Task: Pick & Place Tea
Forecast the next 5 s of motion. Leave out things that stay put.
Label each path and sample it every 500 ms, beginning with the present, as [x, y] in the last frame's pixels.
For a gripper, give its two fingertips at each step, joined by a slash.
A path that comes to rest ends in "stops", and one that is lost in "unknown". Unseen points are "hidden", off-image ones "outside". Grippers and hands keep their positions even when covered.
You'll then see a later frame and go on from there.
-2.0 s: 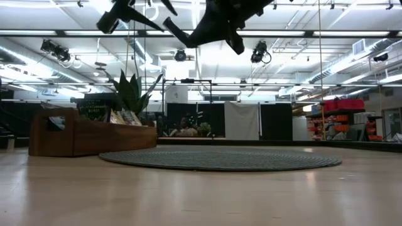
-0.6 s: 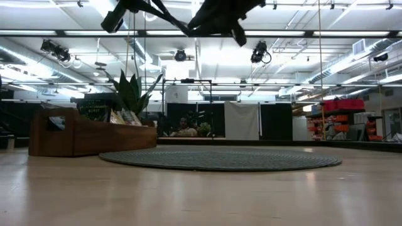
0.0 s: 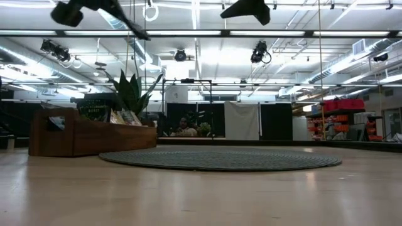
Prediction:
dark tea packet: [135, 28] [77, 60] [77, 84] [81, 100] [84, 105] [86, 109] [82, 113] stops
robot's left gripper: [128, 19]/[128, 19] [75, 50]/[75, 50] [77, 74]/[77, 74] [82, 93]/[82, 93] [84, 102]/[84, 102] [92, 102]/[92, 102] [84, 113]/[84, 113] [86, 101]/[94, 98] [115, 58]/[127, 45] [151, 8]/[151, 7] outside
robot's right gripper: outside/[221, 17] [217, 2]/[223, 18] [216, 2]/[222, 18] [216, 2]/[222, 18] [216, 1]/[222, 18] [216, 1]/[222, 18] [216, 1]/[222, 18] [216, 2]/[222, 18] [216, 4]/[222, 19] [217, 2]/[218, 7] [228, 3]/[228, 3]

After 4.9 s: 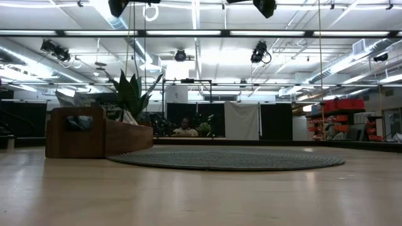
robot's left gripper: [159, 0]/[159, 0] outside [116, 1]/[116, 1] [95, 5]/[95, 5] [96, 10]/[96, 10] [100, 11]/[100, 10] [102, 23]/[102, 22] [105, 34]/[105, 34] [105, 58]/[105, 58] stops
robot's right gripper: [228, 2]/[228, 2] [226, 8]/[226, 8] [224, 9]/[224, 9] [224, 12]/[224, 12] [225, 14]/[225, 14] [224, 17]/[224, 17] [224, 17]/[224, 17] [225, 18]/[225, 18] [234, 29]/[234, 29] [269, 29]/[269, 29] [304, 7]/[304, 7]

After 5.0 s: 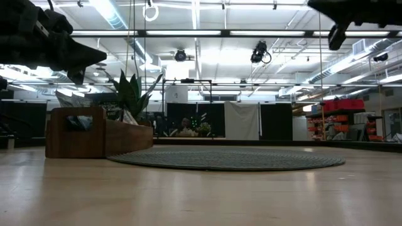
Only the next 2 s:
robot's right gripper: [304, 7]/[304, 7] outside outside [319, 55]/[319, 55] [321, 59]/[319, 60]

